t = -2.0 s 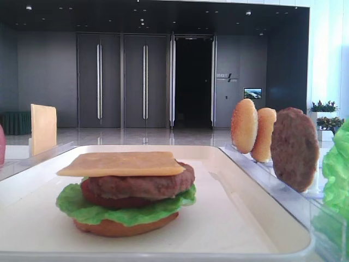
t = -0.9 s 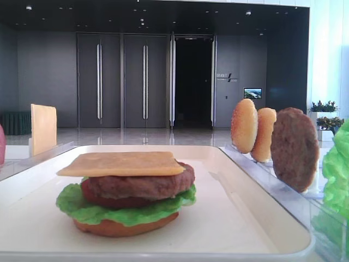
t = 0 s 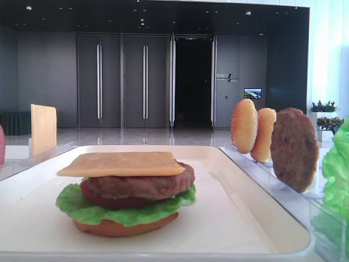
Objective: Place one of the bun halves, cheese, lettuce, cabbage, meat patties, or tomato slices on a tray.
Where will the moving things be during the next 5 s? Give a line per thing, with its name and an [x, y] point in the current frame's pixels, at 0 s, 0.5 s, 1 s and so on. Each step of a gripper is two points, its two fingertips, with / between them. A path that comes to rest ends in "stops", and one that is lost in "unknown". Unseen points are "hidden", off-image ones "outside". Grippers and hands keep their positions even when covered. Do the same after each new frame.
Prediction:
black robot gripper: outside outside outside outside outside [312, 68]/[348, 69] [251, 62]/[301, 65] [217, 61]/[265, 65] [213, 83]/[259, 85] [217, 98]/[261, 97] [219, 102]/[259, 101]

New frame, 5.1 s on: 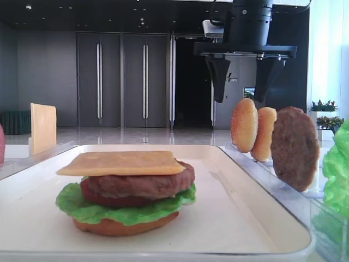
sesame top bun: [244, 126] [244, 126] [243, 125] [243, 125] [242, 125] [235, 105] [240, 74] [259, 45] [297, 23] [335, 4] [339, 0]
black robot gripper: [219, 102]/[258, 102] [214, 109]/[254, 109] [227, 109]/[251, 108] [229, 109]/[248, 108] [230, 109]/[245, 107] [225, 88]/[238, 86] [230, 56]/[244, 53] [248, 26]/[263, 22] [285, 5]/[303, 4] outside outside

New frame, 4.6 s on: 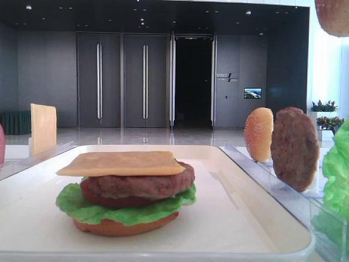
sesame top bun: [342, 0] [338, 0] [307, 4] [249, 7] [214, 2] [175, 18] [148, 61] [127, 86] [112, 102] [99, 107] [111, 118]
black robot gripper: outside outside outside outside outside outside [165, 11]/[193, 31] [144, 39]/[173, 59] [131, 56]/[159, 75] [119, 63]/[146, 83] [131, 74]/[159, 93]

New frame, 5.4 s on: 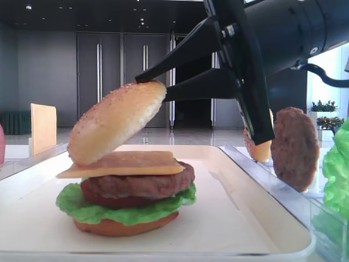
sesame top bun: [116, 122] [117, 128] [117, 129] [117, 130] [121, 135] [128, 143] [130, 147] stops
black robot gripper: [136, 79]/[163, 97] [137, 86]/[165, 103] [138, 88]/[165, 105] [138, 88]/[164, 108] [135, 82]/[168, 122] [130, 71]/[177, 143] [146, 55]/[192, 125] [179, 15]/[231, 72] [256, 1]/[309, 14] outside outside

